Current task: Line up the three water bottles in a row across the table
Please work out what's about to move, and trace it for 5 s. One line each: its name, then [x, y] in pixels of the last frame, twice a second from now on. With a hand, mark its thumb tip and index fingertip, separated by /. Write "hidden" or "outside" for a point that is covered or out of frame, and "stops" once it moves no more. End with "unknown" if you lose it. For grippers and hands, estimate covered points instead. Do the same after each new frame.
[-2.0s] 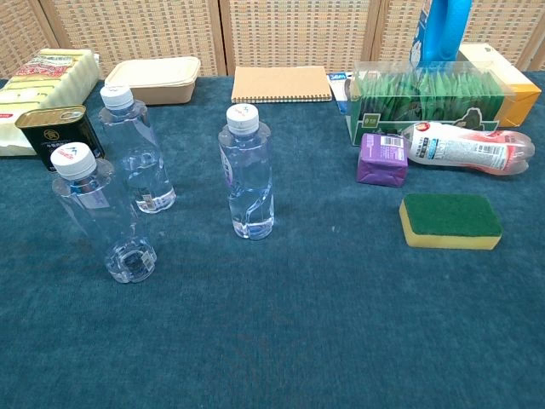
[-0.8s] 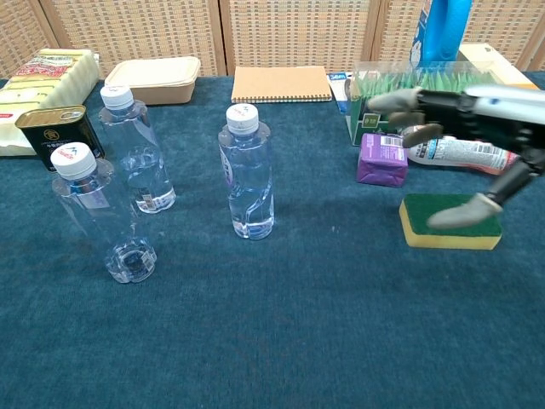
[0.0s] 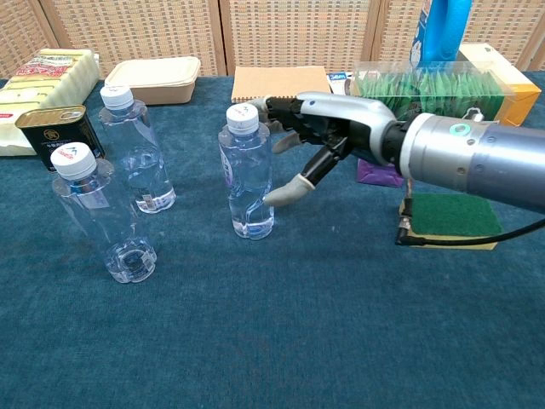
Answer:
clear water bottle with purple label: [248, 173] [259, 179] [301, 147] [370, 160] [390, 167] [405, 165] [386, 165] stops
right robot hand: [264, 201]/[237, 107] [254, 194]/[249, 138] [296, 164]/[295, 112] [366, 175]/[364, 125] [387, 181]/[385, 125] [412, 190]/[399, 119] [426, 184]/[387, 105] outside outside outside outside

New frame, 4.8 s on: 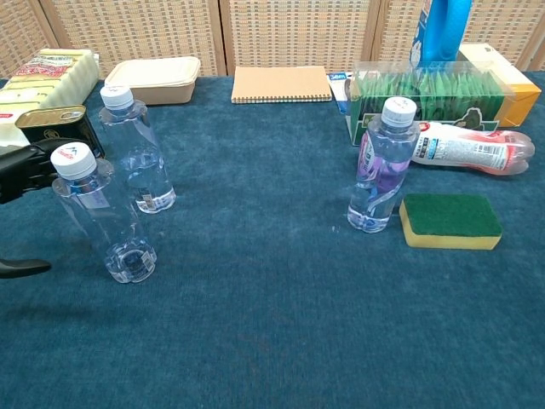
clear water bottle with white cap: [104, 214] [104, 213] [112, 203] [184, 161] [267, 137] [299, 150] [301, 161] [297, 162] stops
left robot hand: [51, 266]/[88, 145] [102, 246]/[131, 159] [134, 222]/[150, 182] [212, 175]/[213, 156] [294, 151]/[287, 127] [323, 164]/[314, 131] [323, 180]/[311, 124] [312, 194]/[299, 106] [301, 185]/[293, 76] [252, 102]/[229, 14] [104, 21]/[70, 0]

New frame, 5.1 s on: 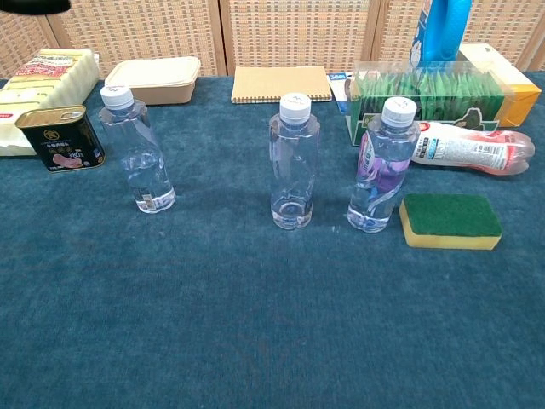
clear water bottle with white cap: [137, 151] [137, 151] [137, 151] [142, 154] [150, 145] [196, 149] [225, 151] [232, 156] [234, 161] [225, 162] [221, 162]
left robot hand: [70, 5]/[34, 0] [107, 109]/[85, 58] [150, 177]/[146, 98] [175, 149]/[185, 110] [182, 138]/[186, 130] [230, 143]/[233, 134] [260, 146]/[263, 137] [266, 151]/[267, 142] [269, 159]/[274, 124] [264, 168]/[255, 100] [229, 158]/[215, 73]

